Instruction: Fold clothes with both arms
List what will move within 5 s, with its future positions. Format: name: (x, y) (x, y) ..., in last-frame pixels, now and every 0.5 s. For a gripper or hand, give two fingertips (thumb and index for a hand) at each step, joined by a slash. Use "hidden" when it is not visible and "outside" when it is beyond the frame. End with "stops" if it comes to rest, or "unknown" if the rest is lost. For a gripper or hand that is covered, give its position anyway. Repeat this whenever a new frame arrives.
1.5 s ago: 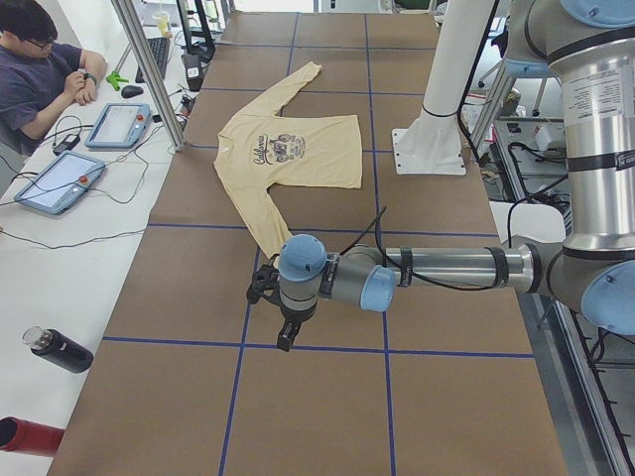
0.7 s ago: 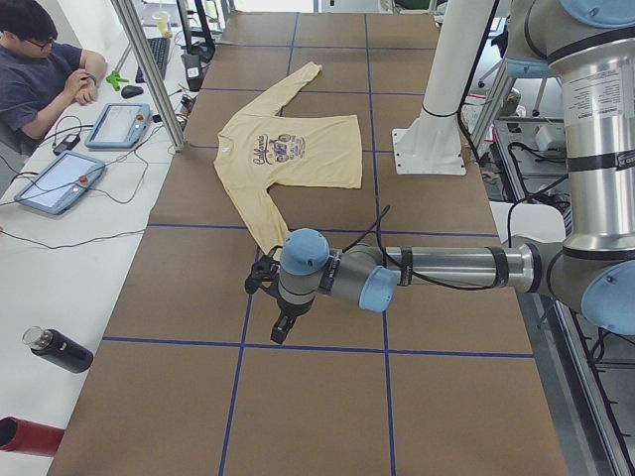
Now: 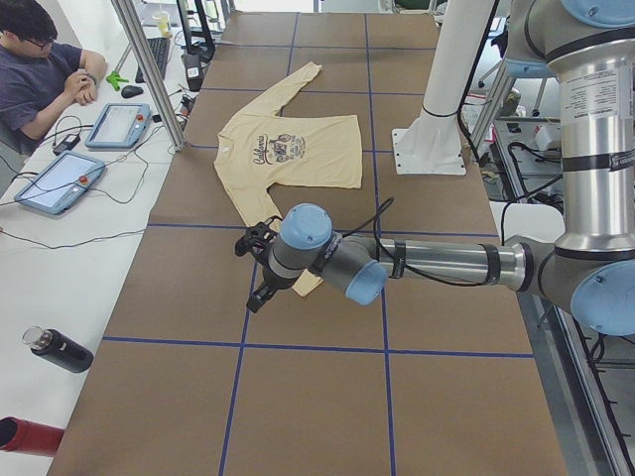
robot's left gripper: (254, 304)/(278, 279) (225, 273)/(253, 252) (223, 269)/(252, 249) (225, 271)/(253, 250) (226, 272)/(254, 252) stops
robot's right gripper: (322, 2)/outside (317, 0)/outside (313, 18)/(309, 12) (310, 49)/(307, 41) (310, 60)/(307, 52) (310, 65)/(308, 58) (312, 67)/(309, 61) (312, 67)/(311, 63) (312, 66)/(311, 65) (305, 57)/(305, 56) (285, 53)/(285, 53)

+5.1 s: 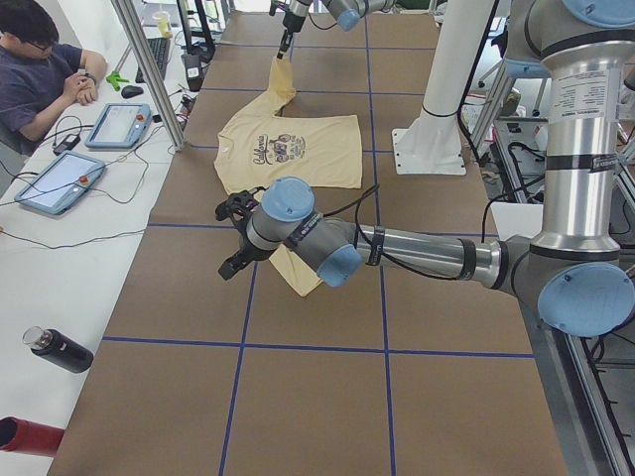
robot's left gripper: (228, 275)/(257, 254) (229, 275)/(257, 255) (230, 278)/(258, 257) (230, 278)/(257, 257) (230, 278)/(257, 257) (230, 279)/(258, 258) (243, 279)/(268, 258) (268, 277)/(287, 254) (285, 279)/(300, 256) (293, 286)/(307, 264) (303, 281)/(315, 264)
robot's right gripper: (279, 59)/(279, 59) (257, 88)/(257, 88) (246, 121)/(246, 121) (248, 134)/(248, 133) (241, 136)/(250, 126) (243, 124)/(254, 109) (259, 101)/(265, 87) (287, 61)/(286, 48) (305, 32)/(300, 23) (316, 21)/(310, 12) (316, 20)/(311, 12)

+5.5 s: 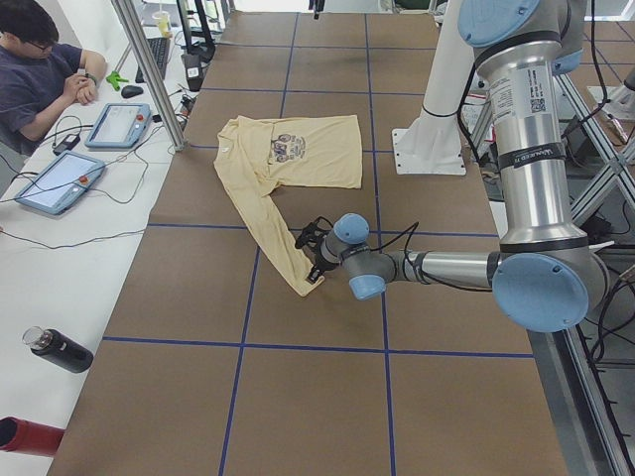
yellow long-sleeved shirt: (281, 177) (281, 177) (281, 176) (282, 175) (282, 168) (283, 161) (283, 156) stops
hand on the left: (81, 73)/(88, 79) (81, 73)/(88, 79) (81, 73)/(88, 79) (81, 73)/(88, 79) (81, 73)/(88, 79) (81, 73)/(88, 79) (81, 73)/(88, 79) (81, 73)/(88, 79) (81, 73)/(87, 78) (62, 94)/(67, 101) (32, 128)/(34, 137)
hand on the right: (77, 97)/(82, 104) (77, 97)/(82, 104) (77, 97)/(82, 104) (77, 97)/(82, 104) (77, 97)/(82, 104) (77, 97)/(82, 104) (77, 97)/(82, 104) (77, 97)/(82, 104) (77, 97)/(82, 104) (62, 91)/(65, 99) (38, 82)/(36, 91)
robot's left gripper: (309, 280)/(318, 267) (313, 281)/(321, 271) (316, 276)/(316, 276) (316, 264)/(316, 264) (299, 221)/(299, 221) (280, 149)/(281, 149) (269, 100)/(269, 100) (277, 100)/(277, 97) (278, 106)/(280, 92) (288, 137)/(294, 120) (310, 162)/(318, 143)
robot's right gripper: (316, 20)/(310, 12) (316, 20)/(310, 12) (316, 20)/(310, 12) (315, 20)/(310, 12) (315, 21)/(310, 12) (315, 21)/(310, 12) (315, 21)/(310, 13) (315, 21)/(310, 13) (314, 20)/(309, 12) (311, 29)/(308, 23) (317, 61)/(316, 54)

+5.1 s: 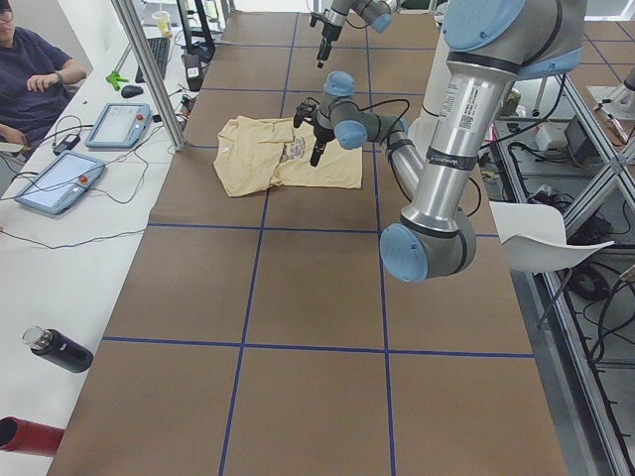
hand on the left: (24, 138)/(25, 148) (11, 131)/(12, 139) (10, 127)/(11, 135) (10, 123)/(12, 132) (10, 121)/(12, 130) outside outside outside outside outside outside
hand on the right: (31, 79)/(28, 89) (52, 105)/(53, 116) (54, 106)/(56, 117) (54, 106)/(56, 116) (54, 105)/(56, 116) outside outside outside outside outside outside
robot's left gripper: (313, 166)/(321, 147) (333, 173)/(335, 153) (353, 180)/(352, 162) (357, 186)/(355, 174) (358, 187)/(357, 179) (358, 189)/(357, 182) (358, 190)/(357, 183) (361, 189)/(360, 184) (361, 185)/(361, 185) (361, 182)/(361, 182) (362, 179)/(362, 179)
robot's right gripper: (319, 69)/(319, 61) (326, 79)/(327, 69) (338, 92)/(339, 81) (340, 94)/(341, 83) (341, 94)/(341, 84) (341, 95)/(342, 84) (341, 95)/(342, 84) (341, 95)/(342, 84) (342, 96)/(343, 85) (343, 100)/(343, 90) (348, 111)/(348, 101)

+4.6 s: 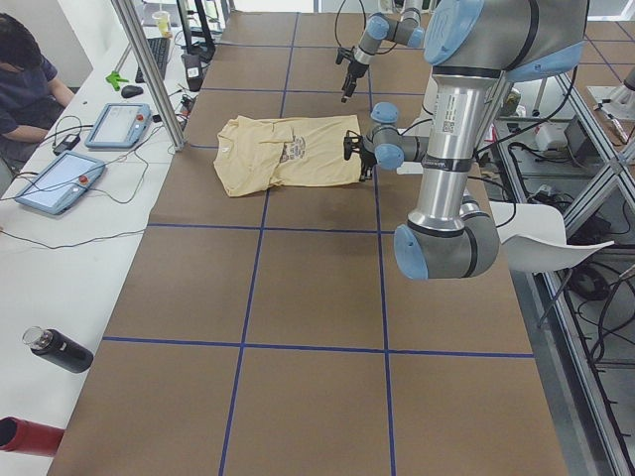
yellow long-sleeved shirt: (286, 154) (286, 154) (286, 153) (286, 153) (286, 152) (286, 151) (294, 149) (321, 144) (323, 146) (314, 151) (309, 153)
robot's left gripper: (361, 181)/(361, 181) (362, 179)/(362, 179) (362, 174)/(362, 174) (362, 174)/(362, 174) (362, 174)/(362, 173) (362, 173)/(362, 173) (368, 159)/(368, 158) (400, 127)/(400, 127) (391, 139)/(391, 139) (341, 151)/(341, 150) (313, 146)/(313, 146)
robot's right gripper: (343, 103)/(344, 92) (349, 113)/(349, 104) (353, 116)/(353, 110) (355, 118)/(355, 113) (355, 120)/(355, 116) (353, 118)/(353, 118) (355, 101)/(355, 101) (382, 74)/(382, 74) (368, 85)/(368, 84) (329, 91)/(329, 91) (311, 83)/(311, 83)

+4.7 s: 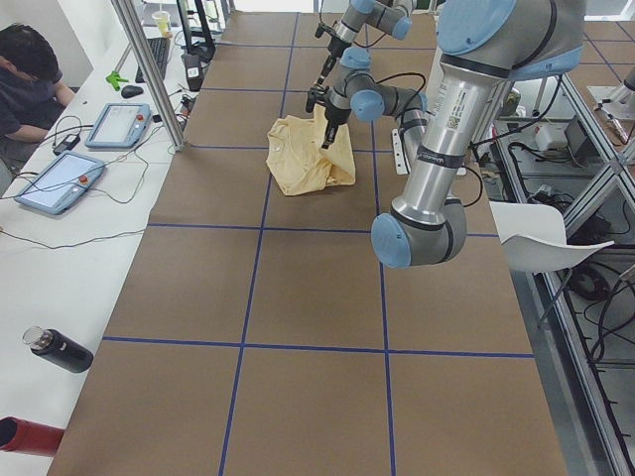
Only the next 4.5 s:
robot's left gripper: (325, 148)/(325, 148) (304, 152)/(304, 152) (282, 173)/(282, 173) (274, 173)/(275, 171) (275, 170)/(283, 154) (295, 180)/(302, 162) (322, 184)/(327, 166) (328, 187)/(332, 173) (332, 184)/(334, 176) (336, 179)/(336, 179)
robot's right gripper: (319, 84)/(319, 84) (304, 90)/(304, 90) (289, 102)/(289, 102) (280, 97)/(281, 96) (281, 98)/(285, 90) stops

